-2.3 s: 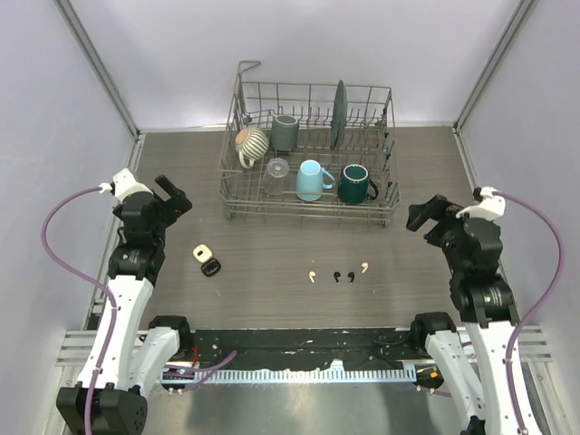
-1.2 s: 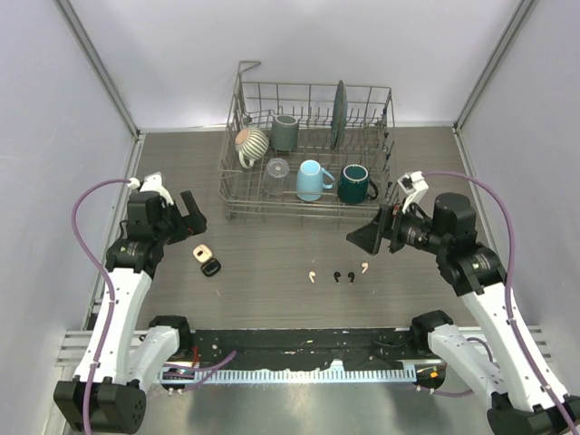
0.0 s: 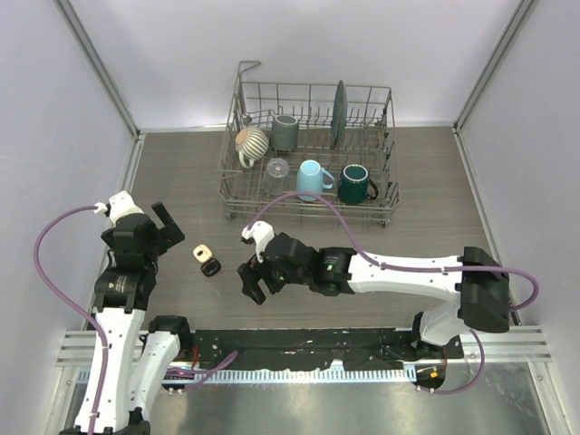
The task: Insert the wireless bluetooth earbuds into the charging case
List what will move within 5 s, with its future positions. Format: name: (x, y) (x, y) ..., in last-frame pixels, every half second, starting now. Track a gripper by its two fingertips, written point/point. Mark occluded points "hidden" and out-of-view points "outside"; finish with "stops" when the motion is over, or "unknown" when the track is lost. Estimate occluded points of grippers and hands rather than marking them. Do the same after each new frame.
black charging case: (210, 267) (210, 267) (210, 267) (210, 267) (210, 267) (210, 267) (212, 268) (219, 273) (227, 277) (239, 278) (244, 277)
robot's left gripper: (141, 242)/(173, 224) (167, 238)/(198, 226) (154, 239)/(186, 223) (147, 237)/(178, 221) (147, 239)/(174, 219) (146, 239)/(173, 219) (146, 239)/(173, 219) (147, 239)/(174, 218) (147, 239)/(174, 218) (151, 237)/(177, 217) (154, 237)/(180, 217)
robot's right gripper: (245, 291)/(264, 269) (256, 286)/(276, 260) (265, 288)/(282, 257) (241, 300)/(244, 266) (220, 285)/(219, 255) (210, 284)/(206, 257) (213, 284)/(209, 259) (213, 283)/(211, 264) (223, 284)/(223, 269) (245, 286)/(249, 269) (244, 289)/(249, 267)

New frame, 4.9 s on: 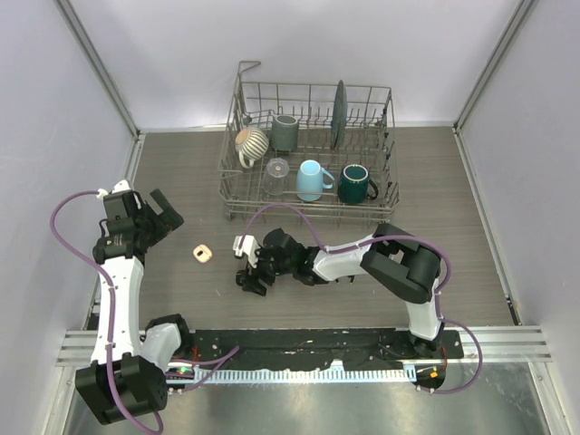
black charging case: (244, 277) (244, 277) (244, 276) (264, 267) (286, 257) (293, 257) (294, 259) (295, 260) (295, 259) (293, 259) (284, 254)
robot's left gripper: (153, 237)/(180, 217) (156, 236)/(182, 216) (158, 235)/(184, 216) (173, 229)/(196, 212) (231, 222)/(240, 219) (264, 244)/(274, 248) (282, 254)/(293, 258) (290, 256)/(298, 258) (296, 259)/(299, 260) (295, 263)/(297, 263) (284, 256)/(288, 258)
robot's right gripper: (244, 288)/(249, 267) (243, 287)/(246, 268) (243, 285)/(246, 270) (244, 281)/(247, 264) (281, 267)/(288, 248) (289, 267)/(296, 248) (288, 269)/(295, 250) (289, 270)/(297, 252) (289, 271)/(297, 253) (286, 268)/(293, 250) (291, 262)/(312, 238)

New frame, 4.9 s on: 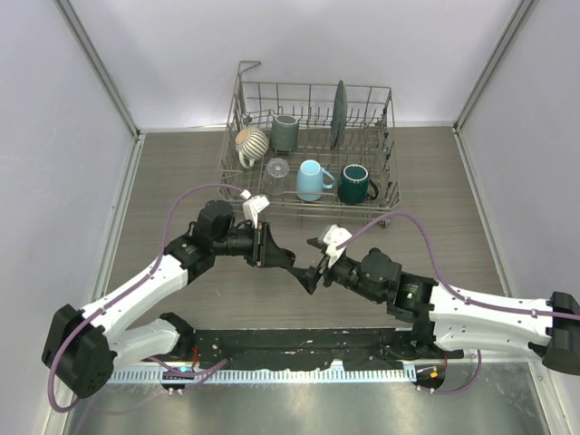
black charging case: (285, 257) (272, 233) (271, 227) (273, 228) (274, 230) (274, 230) (276, 229) (277, 228) (277, 228) (277, 228) (274, 232)
robot's left gripper: (287, 260)/(290, 261) (273, 231)/(277, 236) (272, 225)/(276, 231) (277, 227)/(280, 233) (278, 229)/(281, 235) (278, 228)/(281, 235) (272, 225)/(280, 242) (273, 221)/(281, 237) (280, 225)/(284, 233) (282, 225)/(284, 232) (276, 231)/(279, 239)
robot's right gripper: (289, 266)/(307, 240) (309, 221)/(328, 224) (288, 225)/(294, 239) (277, 225)/(280, 242) (272, 226)/(274, 240) (273, 226)/(273, 237) (277, 222)/(276, 233) (278, 221)/(276, 233) (277, 222)/(276, 234) (278, 220)/(276, 232) (275, 227)/(273, 238)

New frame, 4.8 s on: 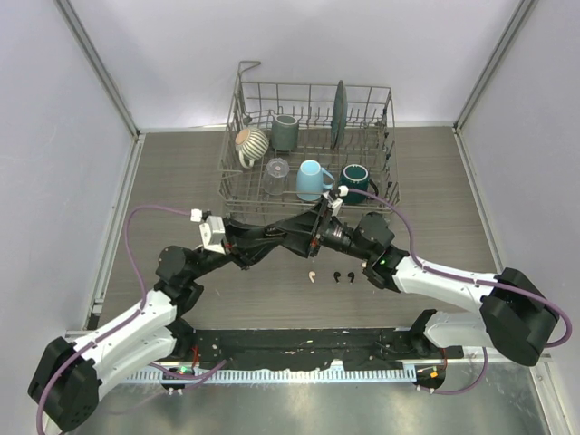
robot's right gripper: (276, 224)/(274, 236) (274, 227)/(272, 238) (275, 225)/(272, 237) (280, 227)/(282, 242) (282, 238)/(294, 239) (277, 244)/(290, 244) (279, 233)/(287, 237) (282, 233)/(285, 240) (280, 235)/(282, 241) (277, 234)/(277, 241) (274, 233)/(273, 240)

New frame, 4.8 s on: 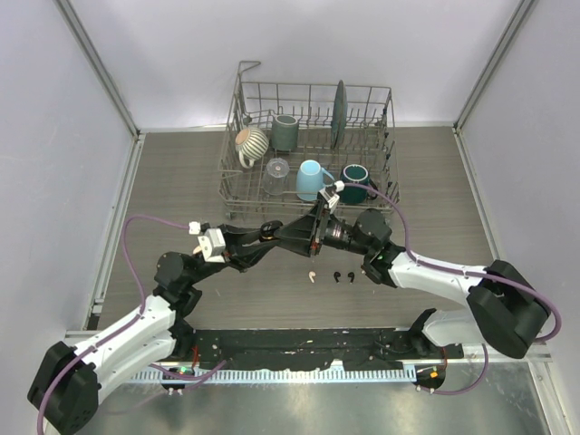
robot's right gripper: (275, 234)/(275, 242) (274, 233)/(273, 239) (275, 233)/(274, 240) (277, 233)/(276, 238) (277, 232)/(276, 237) (278, 230)/(276, 239) (282, 232)/(286, 238) (279, 233)/(287, 239) (280, 232)/(285, 237) (316, 232)/(325, 235) (346, 258)/(357, 260)

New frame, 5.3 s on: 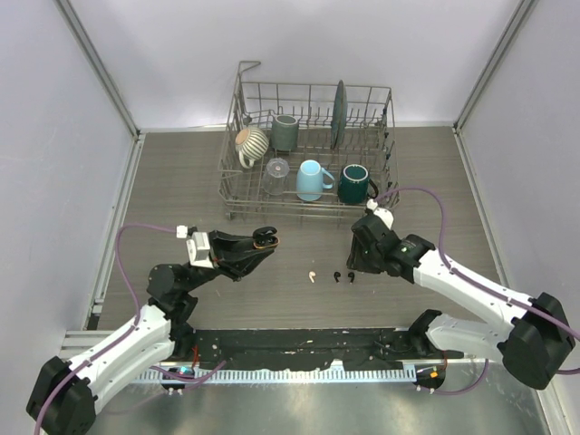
robot's right gripper: (349, 264)/(359, 265) (350, 270)/(360, 272) (349, 273)/(359, 275) (348, 273)/(358, 274) (349, 272)/(357, 274) (349, 272)/(357, 274) (349, 272)/(357, 274) (350, 273)/(357, 274) (348, 272)/(354, 273) (338, 252)/(344, 252) (311, 233)/(317, 231)

